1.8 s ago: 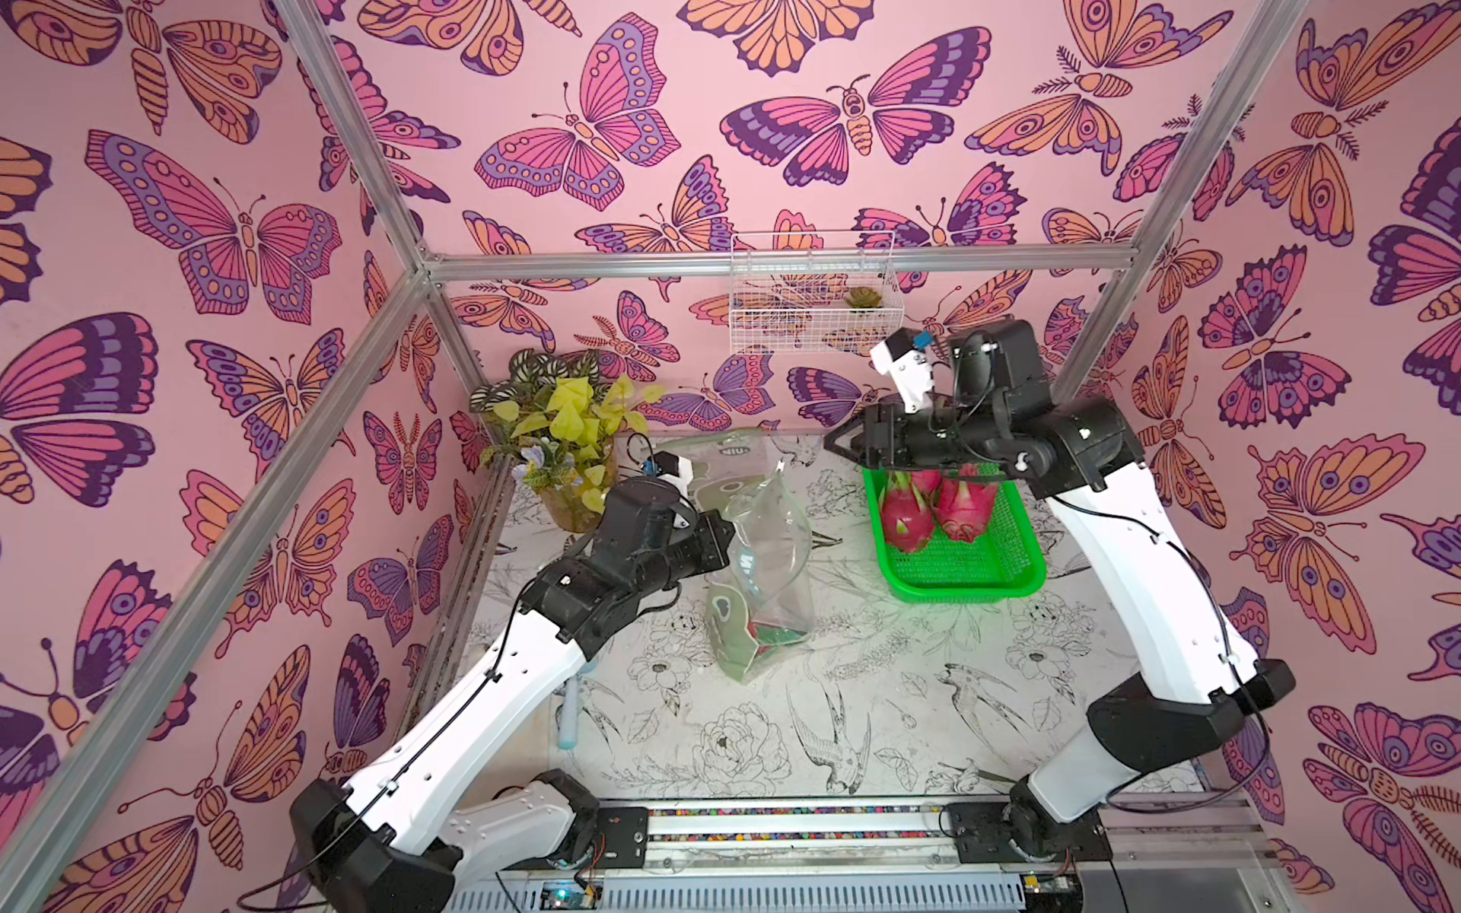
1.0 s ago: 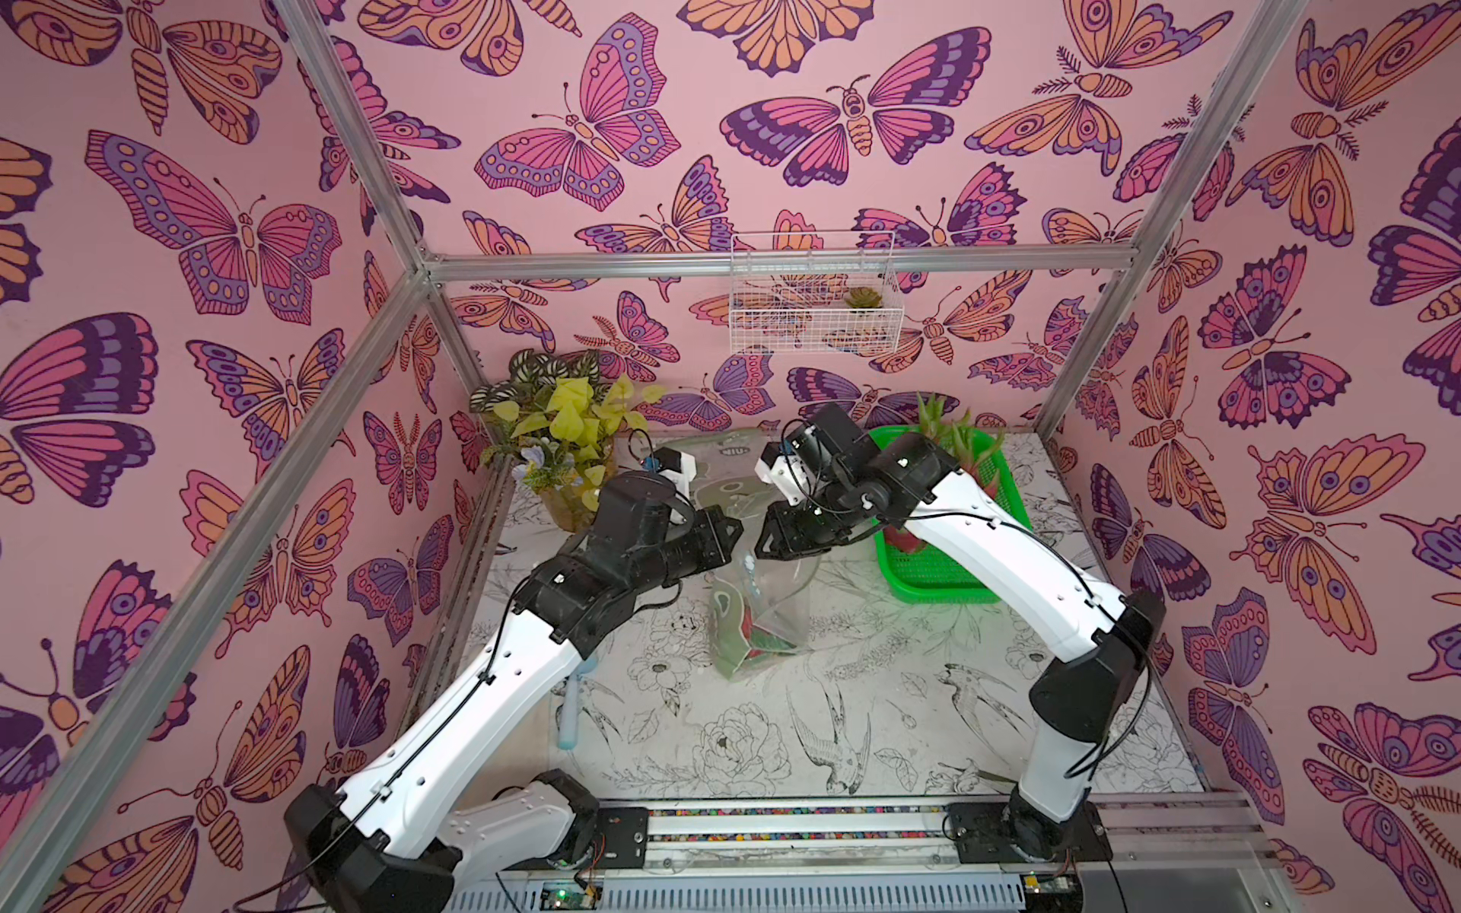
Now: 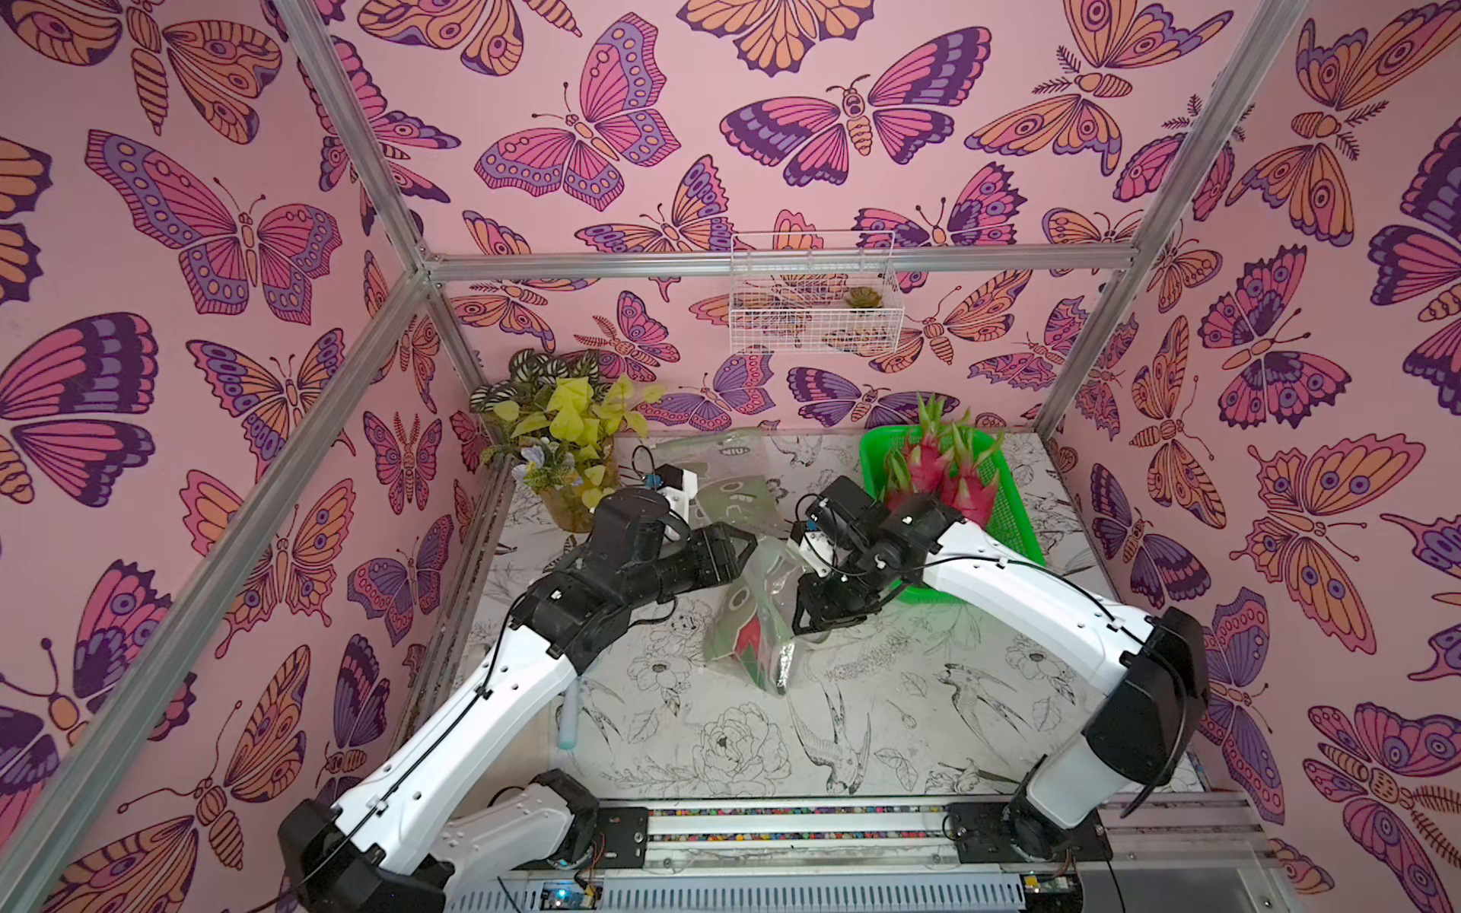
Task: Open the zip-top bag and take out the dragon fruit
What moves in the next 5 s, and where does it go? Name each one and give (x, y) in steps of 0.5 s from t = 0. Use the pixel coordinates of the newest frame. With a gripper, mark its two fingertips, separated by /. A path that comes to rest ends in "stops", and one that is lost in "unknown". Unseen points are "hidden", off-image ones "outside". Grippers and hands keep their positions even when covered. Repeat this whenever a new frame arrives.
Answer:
clear zip-top bag with green print: (758, 616) (794, 635) (794, 651) stops
red dragon fruit with green leaves: (756, 644) (781, 660) stops
robot's left gripper: (728, 548)/(755, 540) (694, 601)/(729, 586) (706, 619)/(743, 601) (717, 621)/(752, 602) stops
robot's right gripper: (794, 630)/(810, 627) (835, 601)/(852, 601) (850, 660)/(868, 662) (830, 666)/(848, 671) (815, 666)/(830, 672) (845, 670)/(870, 674) (837, 664)/(858, 667) (800, 680)/(815, 684) (809, 689)/(830, 693) (825, 685)/(854, 687) (807, 688)/(827, 690)

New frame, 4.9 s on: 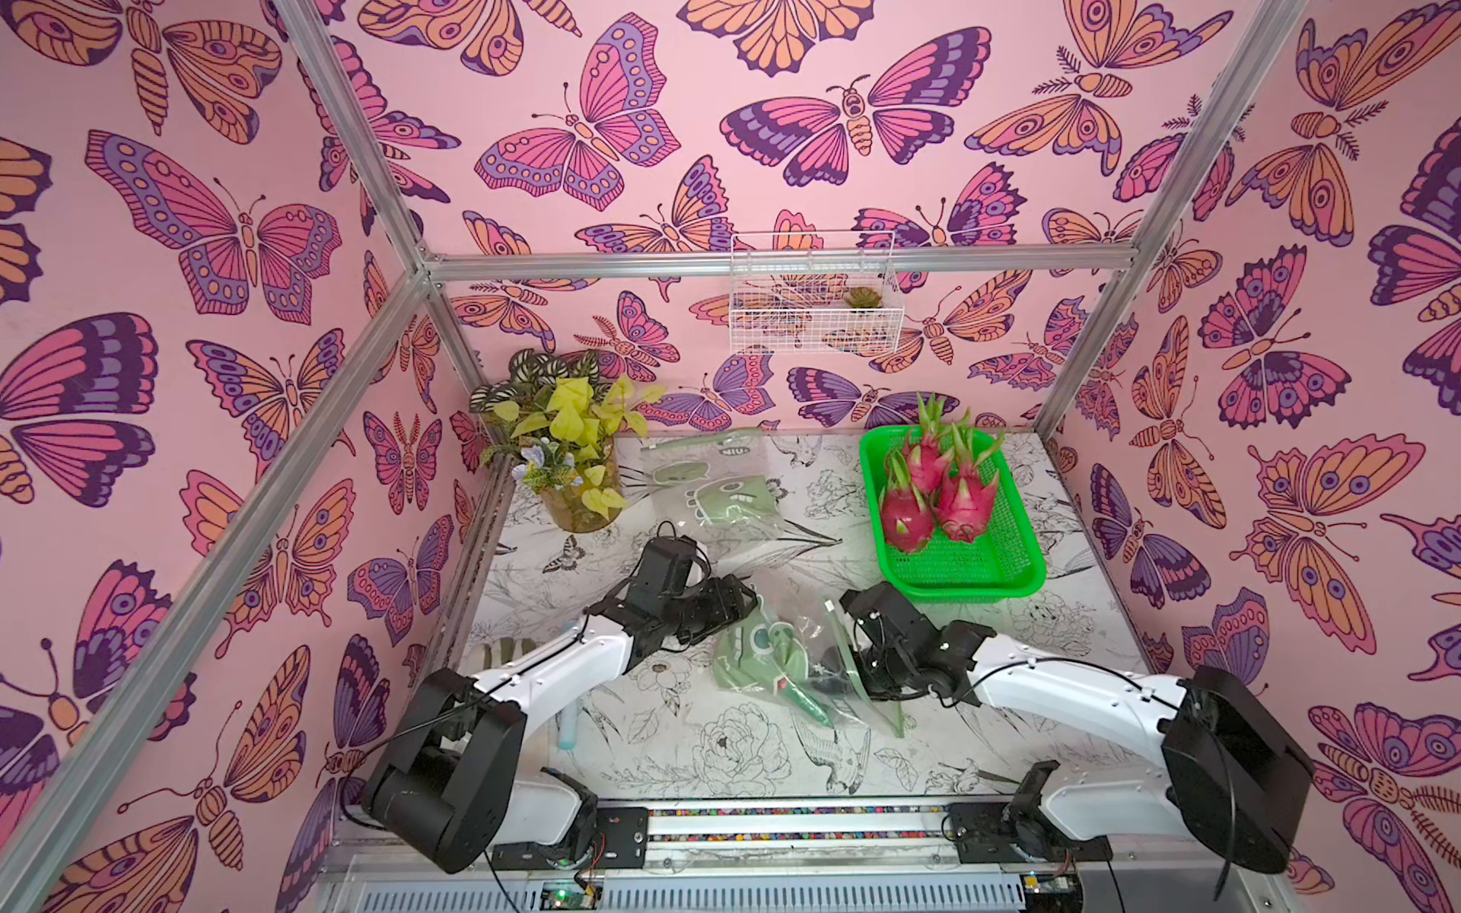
clear zip-top bag with green print: (804, 653) (796, 665) (789, 676) (785, 680) (794, 680) (804, 680) (805, 676) (806, 669) (807, 666) (803, 672) (790, 679)
robot's left gripper: (727, 616)/(758, 599) (727, 615)/(758, 599) (729, 616)/(759, 599) (730, 616)/(760, 600) (711, 595)/(757, 582) (736, 675)/(792, 678) (739, 666)/(781, 665) (777, 644)/(785, 644) (787, 623)/(788, 623) stops
robot's right gripper: (811, 683)/(835, 685) (802, 701)/(814, 703) (797, 726)/(806, 728) (785, 745)/(795, 747) (771, 719)/(784, 722) (776, 682)/(789, 686) (774, 672)/(786, 677) (779, 666)/(791, 671) (783, 676)/(794, 681) (769, 698)/(782, 703) (751, 723)/(760, 726)

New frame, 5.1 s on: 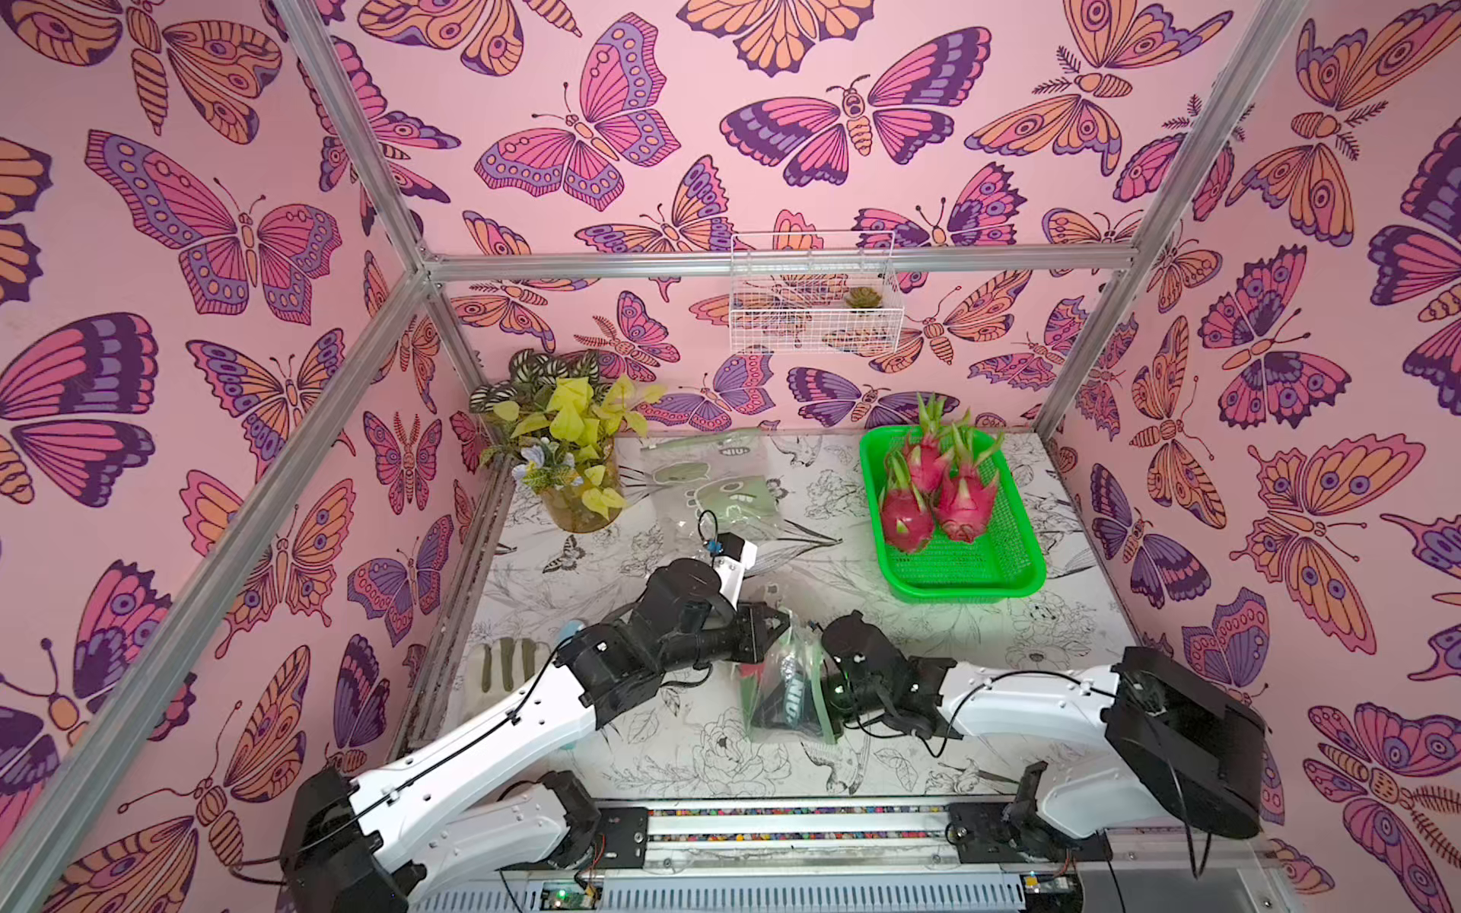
clear zip-top bag with green print: (788, 680) (777, 675) (766, 670) (758, 666) (758, 663) (758, 660) (739, 665) (735, 645) stops
red dragon fruit with green leaves: (767, 671) (759, 670) (751, 669) (744, 669) (742, 668) (740, 666) (734, 652) (735, 632) stops
robot's left gripper: (787, 619)/(787, 619) (786, 618)/(787, 618) (784, 616)/(785, 615) (774, 614)/(775, 614) (768, 610)/(769, 610) (756, 605)/(758, 605) (750, 610)/(760, 608) (674, 601)/(710, 582) (693, 591)/(709, 584) (677, 619)/(694, 610) (687, 580)/(710, 577)
robot's right gripper: (752, 722)/(760, 725) (747, 713)/(757, 716) (729, 699)/(740, 704) (719, 690)/(719, 690) (733, 689)/(733, 689) (761, 688)/(761, 688) (721, 691)/(725, 693) (739, 666)/(744, 670) (742, 664)/(751, 670) (758, 642)/(779, 649) (753, 642)/(755, 643)

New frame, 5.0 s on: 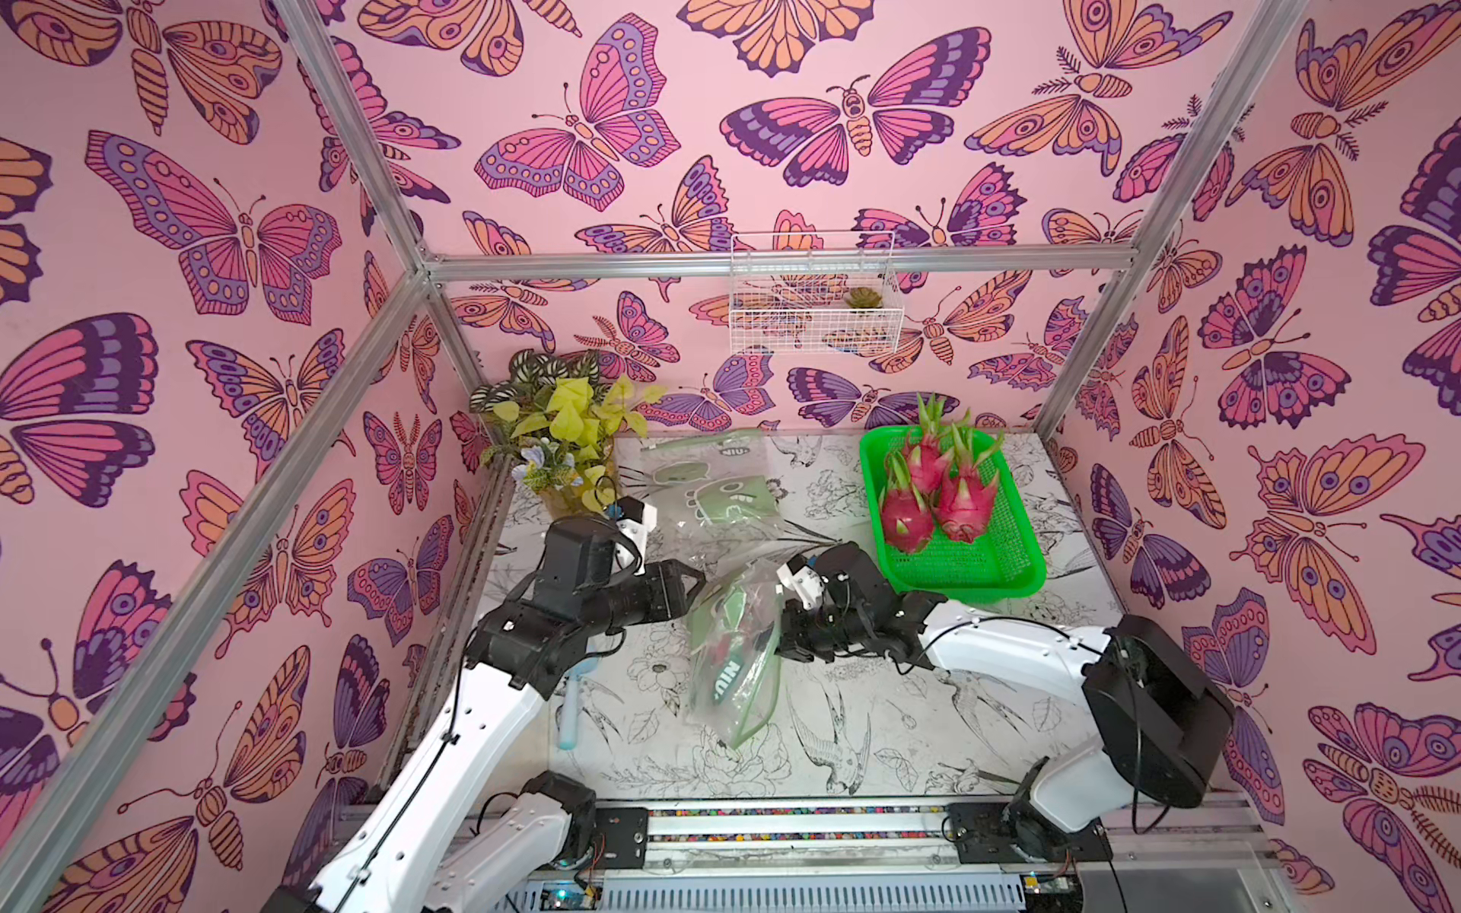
clear zip-top bag with green print: (737, 646) (733, 631) (730, 623) (730, 638) (728, 639) (728, 639) (732, 639) (741, 636) (753, 630) (752, 626) (757, 617)
red dragon fruit with green leaves: (730, 623) (733, 626) (737, 632) (731, 639) (726, 639) (724, 639) (727, 639) (740, 638) (757, 637) (765, 635) (773, 628)
robot's left gripper: (682, 583)/(705, 579) (749, 635)/(771, 642) (719, 632)/(747, 637) (692, 665)/(714, 667) (725, 675)/(737, 676) (701, 680)/(724, 682) (696, 684)/(715, 686) (702, 685)/(723, 688) (714, 671)/(717, 671) (719, 655)/(721, 655) (740, 649)/(741, 648)
robot's right gripper: (754, 644)/(756, 645) (739, 599)/(739, 600) (742, 607)/(742, 608) (741, 624)/(741, 625) (742, 627)/(742, 628) (743, 630)/(743, 630) (741, 629)/(742, 629) (740, 629)/(740, 629) (746, 612)/(757, 618) (817, 589)/(842, 603) (804, 613)/(831, 633)

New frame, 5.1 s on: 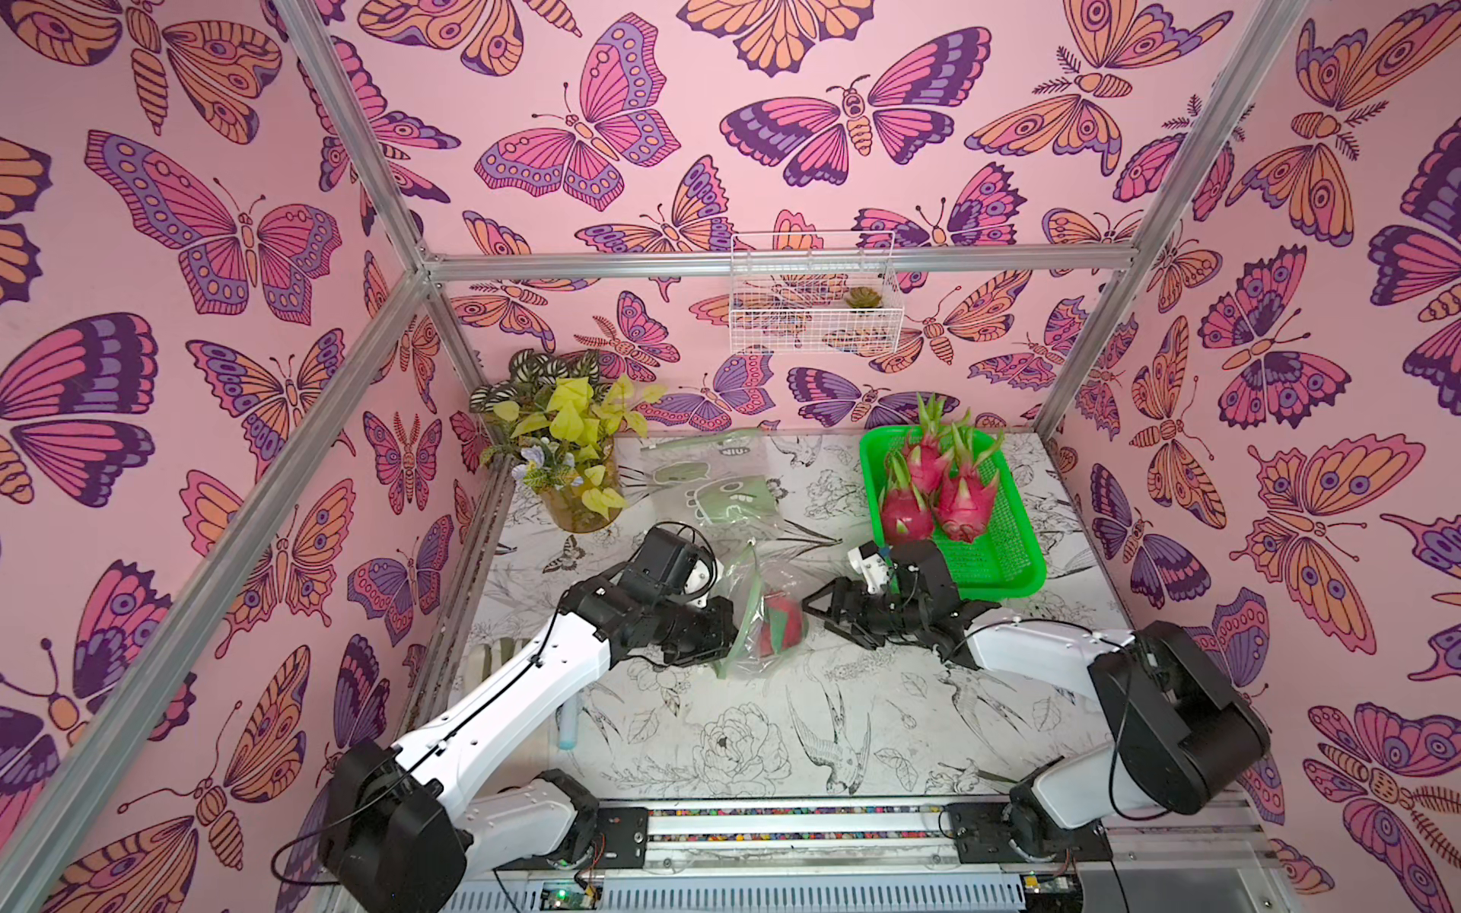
clear zip-top bag with green print: (760, 614) (762, 614) (759, 644) (767, 654) (778, 650) (783, 648) (790, 651) (793, 653) (793, 653) (791, 643) (795, 600)
red dragon fruit with green leaves: (776, 625) (774, 623) (778, 629) (786, 630) (804, 632) (808, 632) (806, 635) (809, 637) (810, 636) (803, 630) (776, 605)
robot's left gripper: (743, 645)/(745, 645) (744, 648)/(746, 648) (726, 654)/(741, 649) (738, 680)/(750, 678) (731, 689)/(747, 684) (751, 683)/(771, 679) (779, 687)/(790, 686) (787, 691)/(801, 690) (799, 691)/(805, 690) (784, 675)/(785, 675) (737, 633)/(739, 633)
robot's right gripper: (801, 606)/(824, 624) (793, 600)/(800, 609) (800, 592)/(800, 592) (806, 588)/(806, 589) (810, 578)/(811, 578) (814, 584)/(815, 584) (832, 611)/(832, 612) (834, 617)/(834, 617) (834, 617)/(834, 617) (850, 613)/(850, 613) (862, 608)/(863, 608)

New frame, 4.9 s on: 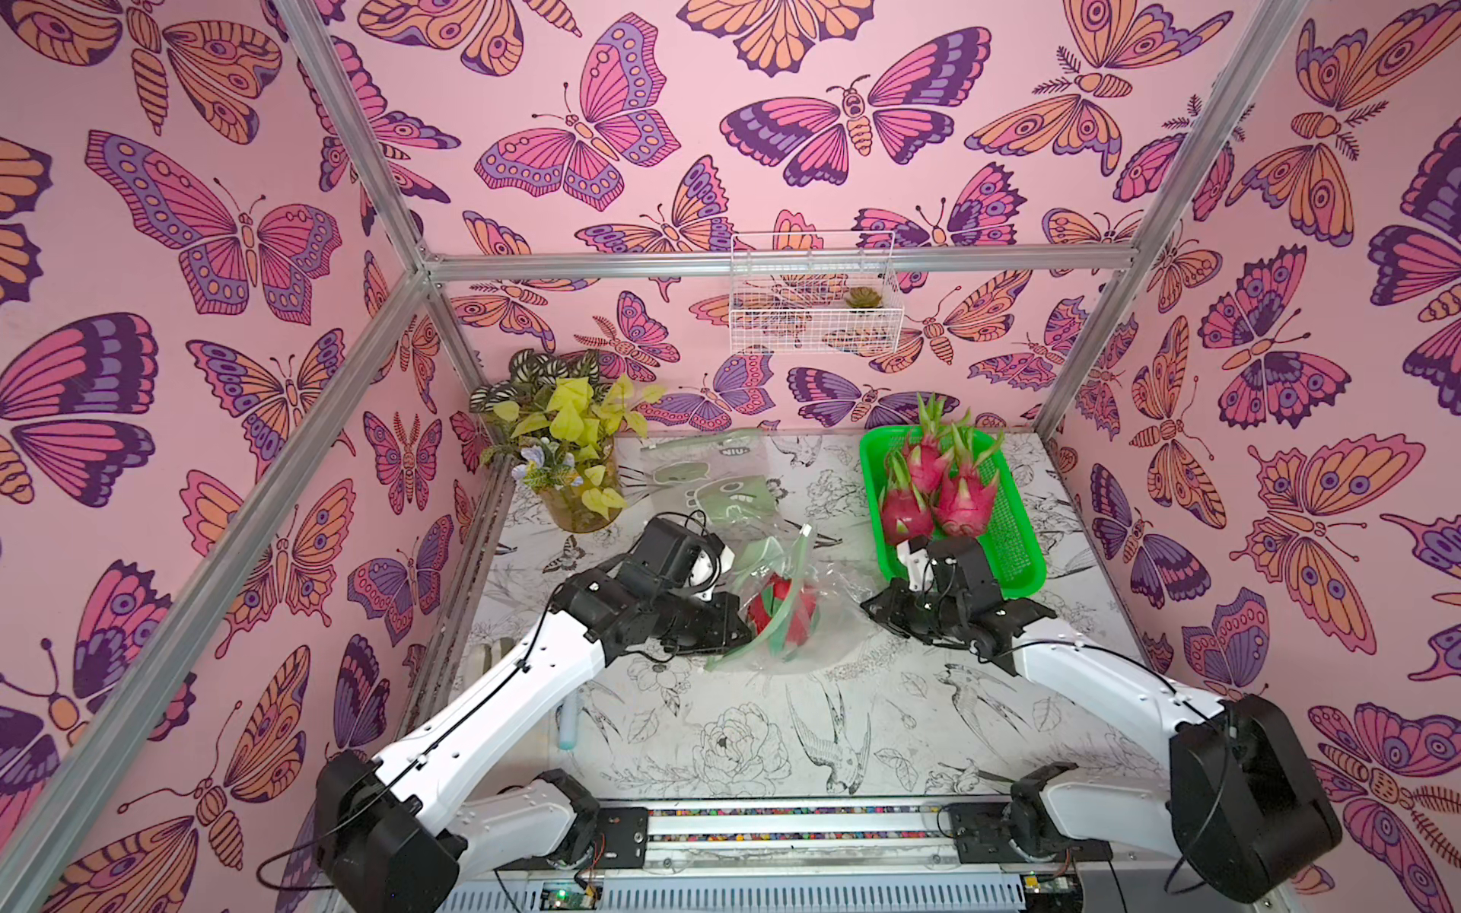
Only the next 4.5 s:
clear zip-top bag with green print: (794, 605) (799, 582) (801, 587) (803, 592) (805, 580) (795, 575) (773, 587) (759, 605) stops
red dragon fruit with green leaves: (781, 614) (756, 568) (768, 536) (780, 504) (810, 480) (844, 457) (877, 442) (910, 462) (934, 487) (973, 535)
robot's left gripper: (747, 637)/(749, 636) (716, 589)/(718, 589) (718, 564)/(719, 564) (738, 529)/(739, 529) (789, 483)/(790, 482) (824, 463)/(826, 462) (870, 447)/(871, 446) (895, 452)/(897, 451) (926, 487)/(927, 487) (985, 553)/(986, 552)
robot's right gripper: (862, 608)/(862, 609) (861, 606)/(861, 606) (859, 610)/(860, 611) (853, 613)/(854, 613) (844, 614)/(845, 614) (836, 623)/(837, 623) (825, 622)/(826, 622) (857, 618)/(873, 616) (998, 599)/(1008, 599) (1006, 559)/(1021, 560)

